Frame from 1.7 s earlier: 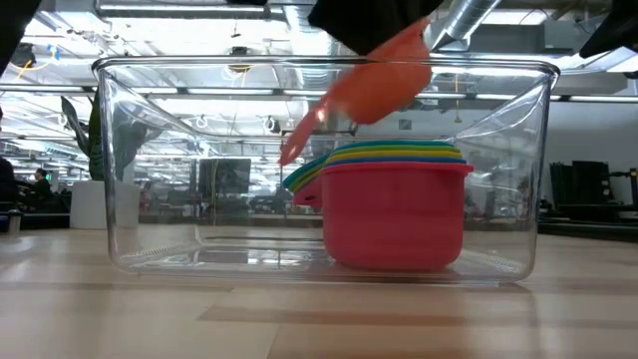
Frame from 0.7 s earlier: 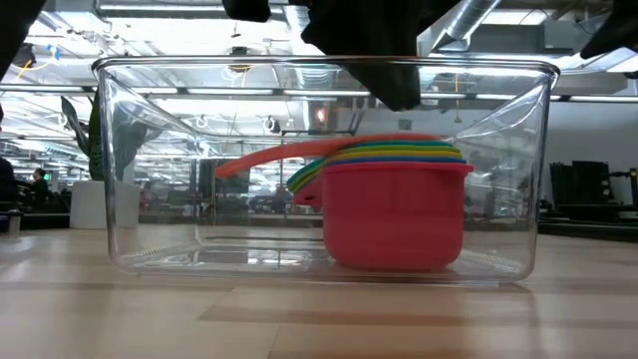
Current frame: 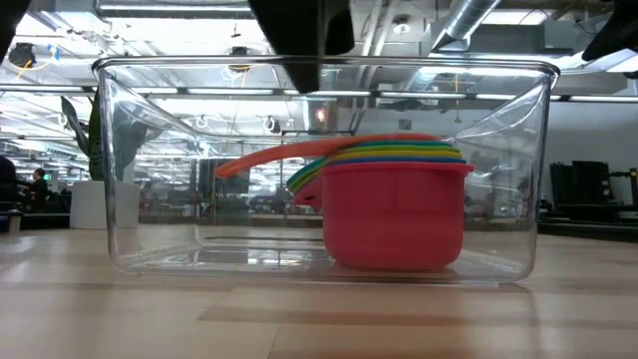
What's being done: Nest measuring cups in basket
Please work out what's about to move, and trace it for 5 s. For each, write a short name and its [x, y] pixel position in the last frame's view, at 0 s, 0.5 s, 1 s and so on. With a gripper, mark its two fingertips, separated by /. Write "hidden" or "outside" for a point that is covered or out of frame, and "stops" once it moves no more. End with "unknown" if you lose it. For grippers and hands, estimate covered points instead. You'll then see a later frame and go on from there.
orange measuring cup: [359, 160] [359, 160] [359, 159] [360, 158] [364, 158] [373, 159] [385, 161] stops
robot's left gripper: [312, 91]/[312, 91] [306, 108]/[306, 108] [313, 110]/[313, 110] [331, 129]/[331, 129] [304, 140]/[304, 140] [291, 158]/[291, 158] [304, 167]/[304, 167] [230, 81]/[230, 81] [23, 34]/[23, 34] outside outside
robot's right gripper: [584, 58]/[584, 60] [584, 58]/[584, 60] [584, 58]/[584, 59] [586, 61]/[587, 62] [588, 62]/[588, 63] [588, 63]/[588, 64] [588, 63]/[588, 64] [587, 62]/[587, 63] [577, 57]/[578, 58] [569, 48]/[569, 49] [572, 52]/[572, 53]

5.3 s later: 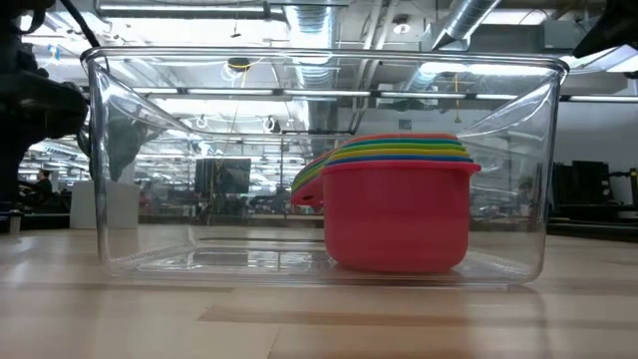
purple measuring cup: hidden hidden hidden [336, 13] [367, 52] [382, 80] [389, 91] [395, 103] [394, 109] [389, 126] [384, 146]
robot's left gripper: outside outside [247, 34]/[247, 34] outside [361, 22]/[360, 22] [355, 80]/[355, 80] [382, 113]/[382, 113] [377, 108]/[370, 107] [382, 110]/[374, 110] [385, 115]/[376, 115] [376, 124]/[351, 120]
robot's right gripper: [575, 55]/[575, 56] [575, 55]/[575, 56] [575, 55]/[575, 56] [575, 55]/[575, 56] [582, 63]/[582, 64] [581, 62]/[581, 63] [581, 62]/[581, 63] [582, 63]/[582, 63] [582, 63]/[582, 63] [583, 64]/[584, 65] [586, 67]/[586, 67]

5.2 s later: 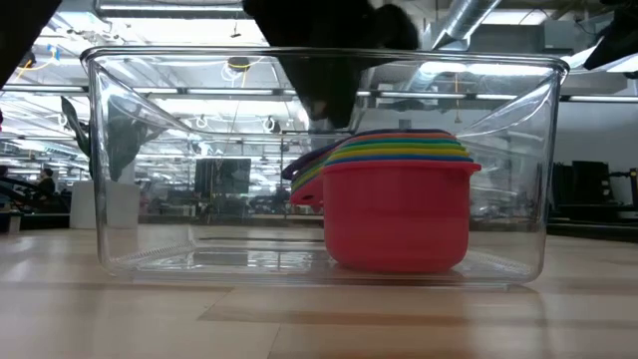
robot's left gripper: [343, 125]/[324, 119] [299, 122]/[299, 122] [269, 116]/[269, 116] [296, 146]/[296, 146] [295, 161]/[295, 161] [302, 164]/[302, 164] [239, 105]/[239, 105] outside outside outside [163, 52]/[163, 52]
robot's right gripper: [586, 67]/[586, 67] [586, 67]/[586, 68] [587, 68]/[587, 68] [590, 70]/[590, 71] [590, 70]/[590, 71] [590, 70]/[590, 71] [590, 69]/[591, 70] outside outside [539, 8]/[537, 10] [538, 21]/[536, 23]

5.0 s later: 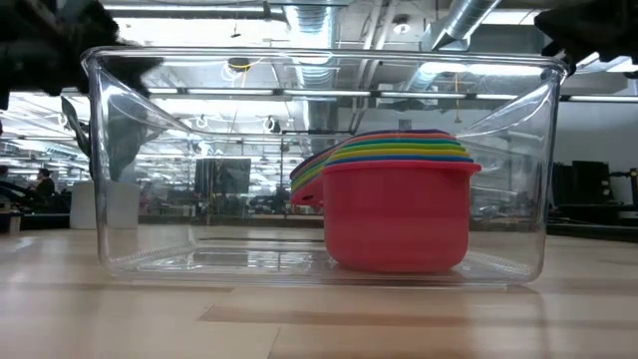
robot's left gripper: [163, 52]/[163, 52] [154, 131]/[154, 131] stops
robot's right gripper: [538, 21]/[536, 23] [532, 4]/[530, 6] [518, 37]/[517, 38] [495, 102]/[494, 103] [492, 112]/[491, 113] stops

